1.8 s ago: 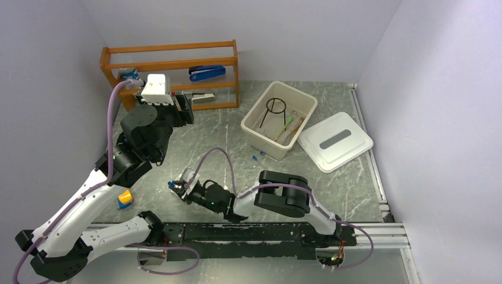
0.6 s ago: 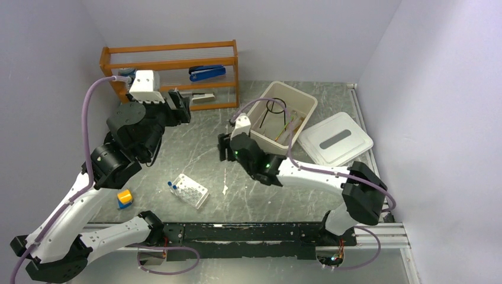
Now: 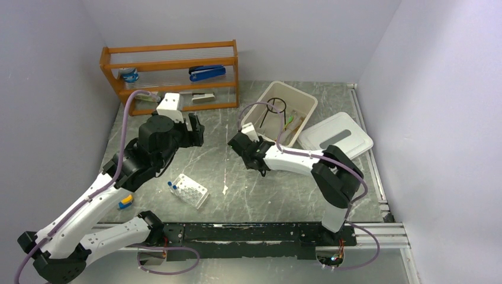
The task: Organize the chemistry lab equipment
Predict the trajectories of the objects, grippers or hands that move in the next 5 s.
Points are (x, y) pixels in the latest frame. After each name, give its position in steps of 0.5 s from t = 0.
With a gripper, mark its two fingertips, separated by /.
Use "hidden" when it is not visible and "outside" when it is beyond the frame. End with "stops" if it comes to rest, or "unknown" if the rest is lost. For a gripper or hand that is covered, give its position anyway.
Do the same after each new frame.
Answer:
robot's left gripper: (181, 124)/(203, 126) (184, 118)/(206, 120) (183, 118)/(205, 119) (183, 118)/(204, 119) (181, 118)/(203, 119) (181, 118)/(203, 119) (180, 117)/(202, 118) (185, 124)/(206, 124) (215, 134)/(232, 136) (227, 135)/(235, 137) (229, 138)/(231, 139)
robot's right gripper: (253, 160)/(263, 156) (255, 161)/(260, 158) (257, 163)/(261, 159) (255, 167)/(261, 161) (255, 171)/(262, 162) (255, 172)/(260, 165) (246, 171)/(249, 166) (241, 161)/(243, 160) (227, 123)/(229, 122) (224, 123)/(226, 122) (223, 124)/(230, 124)

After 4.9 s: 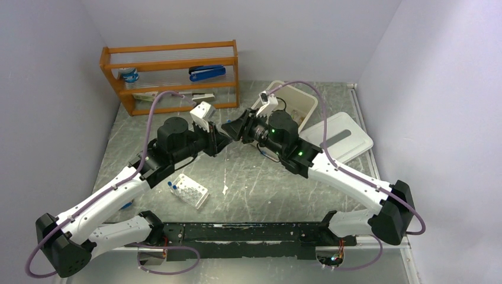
blue-capped test tube: (228, 130) (228, 133) (227, 133) (234, 134) (222, 156) (198, 176) (181, 189) stops
robot's left gripper: (229, 138)/(231, 139) (228, 139)/(229, 140) (227, 139)/(228, 140) (213, 131)/(226, 138) (174, 98)/(192, 102) (166, 106)/(185, 108) (154, 112)/(174, 112) (154, 114)/(175, 115) (152, 116)/(173, 116) (148, 117)/(169, 117) (148, 119)/(169, 118)
robot's right gripper: (223, 125)/(229, 125) (227, 122)/(232, 122) (225, 126)/(227, 126) (234, 126)/(236, 125) (216, 154)/(218, 152) (189, 186)/(191, 184) (175, 191)/(176, 189) (172, 191)/(174, 188) (174, 188)/(176, 185) (173, 188)/(175, 185) (176, 193)/(179, 188)

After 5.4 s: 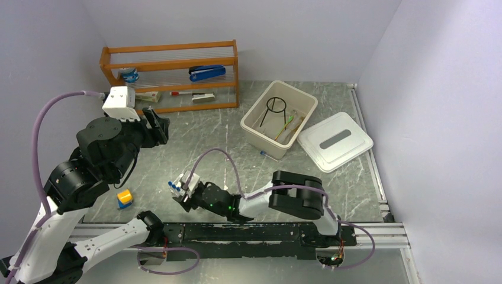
robot's left gripper: (148, 119)/(169, 119) (150, 111)/(172, 111) (156, 114)/(178, 114) (157, 117)/(179, 117) (157, 117)/(179, 117) (164, 118)/(186, 119) (167, 118)/(189, 119) (171, 116)/(193, 119) (174, 117)/(196, 120) stops
robot's right gripper: (173, 196)/(181, 184) (187, 168)/(198, 157) (243, 146)/(253, 141) (256, 149)/(256, 148) (259, 149)/(259, 148) (268, 156)/(268, 155) (264, 160)/(269, 154) (272, 152)/(289, 148) (283, 162)/(298, 164) (277, 159)/(289, 160) (275, 163)/(284, 164)

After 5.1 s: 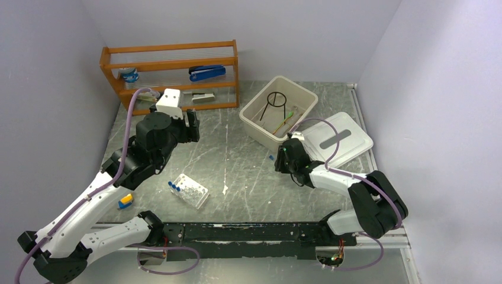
blue-capped test tube: (278, 161) hidden hidden (252, 151) (240, 136) (237, 135) (235, 136) (232, 137) (232, 137) (231, 140) (205, 171)
robot's left gripper: (177, 118)/(198, 120) (177, 118)/(199, 120) (181, 120)/(201, 122) (213, 143)/(231, 146) (234, 145)/(243, 146) (239, 145)/(241, 146) (238, 146)/(238, 147) (230, 147)/(230, 147) (228, 149)/(228, 149) (203, 124)/(217, 128) (172, 98)/(190, 98)
robot's right gripper: (276, 164)/(282, 164) (270, 165)/(274, 165) (271, 166)/(273, 166) (252, 153)/(253, 153) (239, 138)/(240, 138) (236, 137)/(237, 137) (232, 130)/(237, 131) (231, 129)/(237, 129) (230, 132)/(232, 131) (233, 131)/(235, 130) (202, 170)/(204, 167)

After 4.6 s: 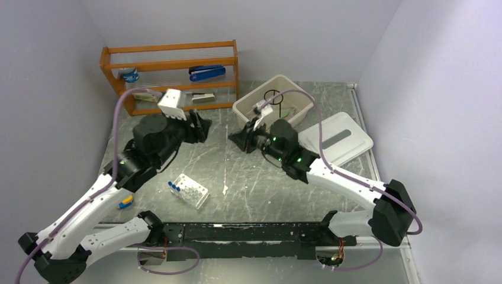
blue-capped test tube: (231, 142) (201, 175) (186, 190) (181, 193) stops
robot's left gripper: (195, 117)/(211, 120) (171, 100)/(189, 100) (169, 104)/(188, 104) (168, 105)/(188, 105) (166, 107)/(186, 106) (166, 107)/(185, 107) (167, 110)/(186, 109) (167, 112)/(189, 111) (168, 111)/(191, 110) (194, 127)/(215, 130) (209, 131)/(227, 135)
robot's right gripper: (229, 136)/(231, 135) (198, 176)/(200, 173) (178, 193)/(180, 190) (178, 195)/(179, 193) (178, 193)/(179, 190) (179, 194)/(181, 191) (181, 196)/(183, 193) (180, 202)/(188, 188) (203, 162)/(214, 156) (279, 134)/(288, 139) (305, 128)/(313, 134)

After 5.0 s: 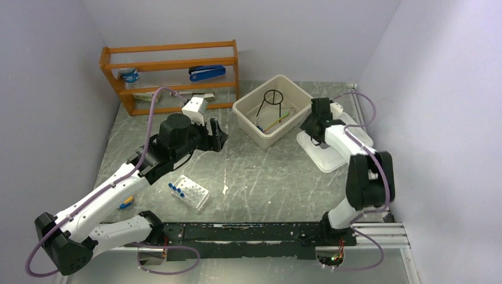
white bin lid: (335, 141) (335, 142) (336, 158) (336, 159) (336, 159) (332, 160) (326, 161) stops
robot's left gripper: (209, 132)/(228, 136) (215, 136)/(232, 140) (218, 139)/(234, 143) (228, 143)/(242, 149) (241, 148)/(254, 154) (253, 156)/(268, 161) (273, 163)/(288, 167) (281, 166)/(296, 171) (280, 168)/(295, 173) (278, 169)/(294, 174) (281, 170)/(298, 174)
robot's right gripper: (305, 128)/(313, 135) (300, 136)/(307, 140) (304, 161)/(310, 166) (315, 138)/(322, 143) (315, 144)/(319, 146) (317, 142)/(320, 144) (319, 131)/(319, 131) (309, 147)/(313, 150) (304, 148)/(309, 151) (307, 149)/(308, 149) (307, 142)/(308, 142)

